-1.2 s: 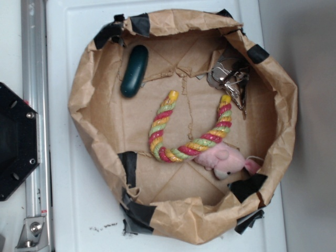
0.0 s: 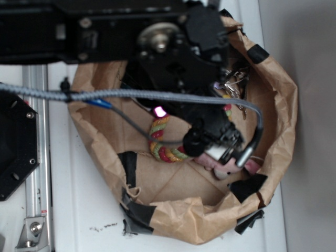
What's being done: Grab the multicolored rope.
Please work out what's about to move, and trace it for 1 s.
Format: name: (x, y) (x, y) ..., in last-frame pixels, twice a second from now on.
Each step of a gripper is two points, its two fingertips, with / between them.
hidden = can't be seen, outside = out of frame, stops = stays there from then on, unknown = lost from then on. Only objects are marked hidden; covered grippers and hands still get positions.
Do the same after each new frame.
pink plush toy: (225, 161) (225, 161) (218, 167)
black robot gripper: (132, 94)/(174, 64) (170, 103)/(207, 70) (187, 118)/(224, 89)

